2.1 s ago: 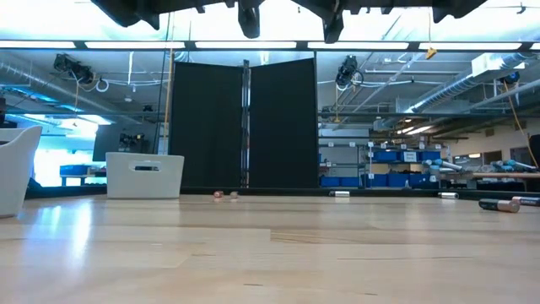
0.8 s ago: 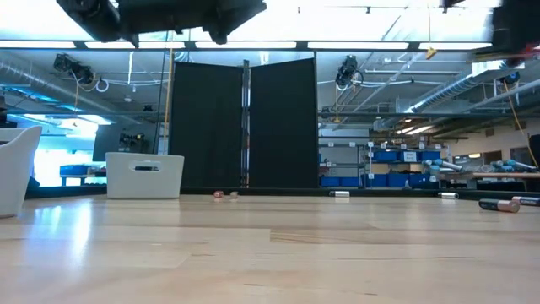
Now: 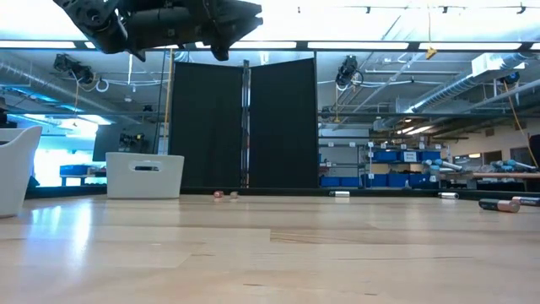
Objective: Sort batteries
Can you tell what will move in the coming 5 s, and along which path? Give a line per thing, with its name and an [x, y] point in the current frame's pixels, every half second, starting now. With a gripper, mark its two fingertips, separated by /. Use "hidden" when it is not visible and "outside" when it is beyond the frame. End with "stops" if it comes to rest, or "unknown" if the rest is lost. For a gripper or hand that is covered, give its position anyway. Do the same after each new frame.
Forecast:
black and copper battery: [499, 205] [499, 205] [499, 205] [499, 205] [499, 205] [483, 204] [344, 95] [306, 34] [305, 21] [303, 11] [302, 0]
robot's left gripper: [262, 20]/[261, 9] [262, 20]/[261, 9] [262, 19]/[260, 8] [262, 15]/[259, 3] [262, 14]/[258, 2] outside [220, 18]/[212, 1] [279, 17]/outside [305, 15]/outside [320, 8]/outside outside
robot's right gripper: outside outside outside [488, 159]/[495, 159] [508, 200]/[523, 200] [503, 213]/[508, 213] [334, 104]/[335, 108] [309, 44]/[308, 48] [308, 34]/[307, 38] [308, 32]/[308, 37] [309, 32]/[307, 44]

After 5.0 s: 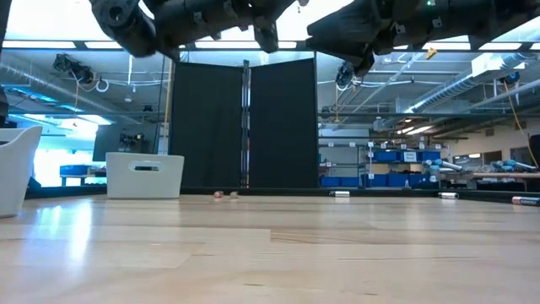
silver and black battery: [339, 194] [339, 194] [339, 194] [339, 194] [339, 194] [339, 194] [339, 194] [339, 194] [340, 194] [341, 194] [315, 172]
robot's left gripper: outside outside outside outside outside [43, 92]/[30, 84] [206, 31]/[205, 29] [220, 50]/[219, 49] [221, 48]/[220, 47] [247, 36]/[246, 34] [273, 16]/[272, 15]
robot's right gripper: [309, 32]/[307, 44] [313, 64]/[312, 74] [313, 77]/[313, 85] [312, 80]/[312, 88] [312, 87]/[313, 94] [324, 111]/[329, 115] [342, 166]/[346, 165] [342, 190]/[345, 187] [347, 199]/[350, 197] [350, 201]/[351, 201] [321, 174]/[322, 175]

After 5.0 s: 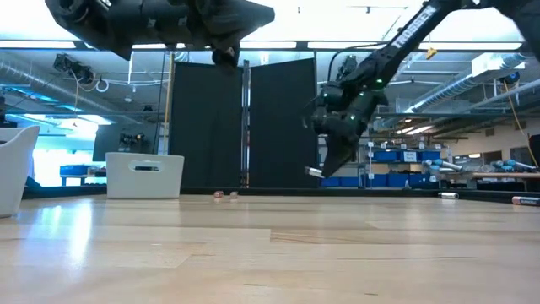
silver and black battery: [315, 172] [306, 112] [298, 64] [295, 47] [296, 45] [295, 41] [296, 41] [296, 41] [296, 41] [285, 36] hidden
robot's left gripper: [273, 16]/[272, 15] [277, 23]/[276, 21] [276, 35]/[277, 27] [290, 41]/[291, 29] [289, 37]/[290, 25] [290, 32]/[289, 18] [290, 32]/[290, 18] [300, 35]/[300, 22] [300, 28]/[301, 23] [296, 22]/[296, 19] [202, 85]/[202, 85]
robot's right gripper: [321, 174]/[322, 175] [301, 122]/[301, 124] [295, 69]/[295, 72] [293, 59]/[293, 62] [293, 59]/[293, 62] [294, 56]/[293, 59] [294, 56]/[293, 59] [294, 55]/[293, 58] [294, 54]/[293, 58] [293, 60]/[293, 69] [295, 84]/[296, 93]

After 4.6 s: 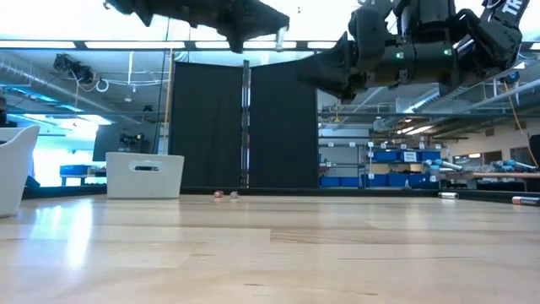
copper-tipped battery: [234, 195] [234, 195] [234, 195] [234, 195] [234, 195] [234, 195] [234, 195] [234, 195] [234, 195] [236, 195] [249, 155]
robot's left gripper: [286, 25]/[286, 22] [187, 99]/[187, 99] [161, 152]/[162, 153] [152, 180]/[153, 181] [166, 156]/[170, 157] [213, 134]/[218, 130] [228, 164]/[238, 162] [233, 180]/[248, 178] [228, 190]/[241, 189] [231, 195]/[237, 195] [254, 174]/[256, 175]
robot's right gripper: [293, 67]/[294, 77] [295, 85]/[296, 94] [296, 92]/[297, 100] [297, 100]/[298, 107] [297, 100]/[298, 108] [315, 104]/[318, 112] [317, 95]/[320, 104] stops

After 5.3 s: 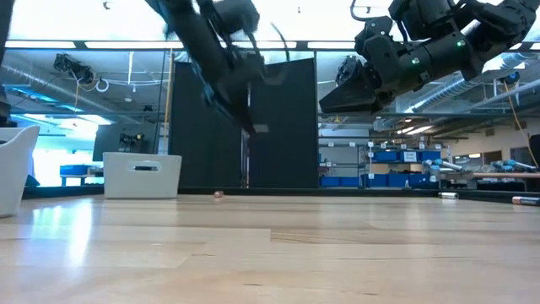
copper-tipped battery: [257, 128] [122, 44] hidden hidden hidden hidden hidden hidden hidden hidden hidden
white plastic bin with label: hidden hidden hidden hidden hidden hidden hidden [538, 160] [526, 178] [515, 185] [506, 185]
robot's left gripper: [248, 130]/[249, 130] [112, 46]/[108, 42] outside outside outside [59, 35]/[58, 34] [186, 56]/[185, 56] [220, 70]/[220, 69] [222, 72]/[222, 72] stops
robot's right gripper: [320, 105]/[322, 111] [321, 106]/[322, 112] [323, 106]/[323, 111] [326, 114]/[326, 114] [340, 105]/[340, 106] outside outside outside outside/[538, 170] [523, 109]/[522, 110] [477, 128]/[477, 128]

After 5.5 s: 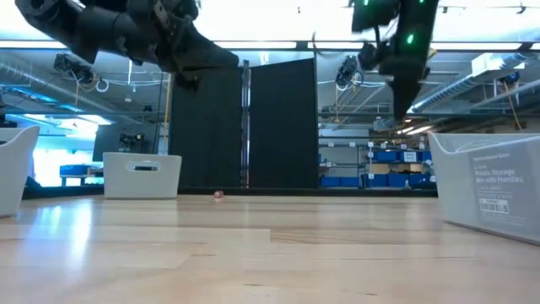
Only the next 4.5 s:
robot's right gripper: [400, 121]/[400, 120] [420, 163]/[422, 163] [425, 189]/[430, 186] [428, 180]/[430, 179] [444, 187]/[444, 187] [446, 190]/[446, 189] [438, 184]/[438, 184] [432, 172]/[432, 172] [446, 179]/[445, 179] [451, 186]/[451, 186]

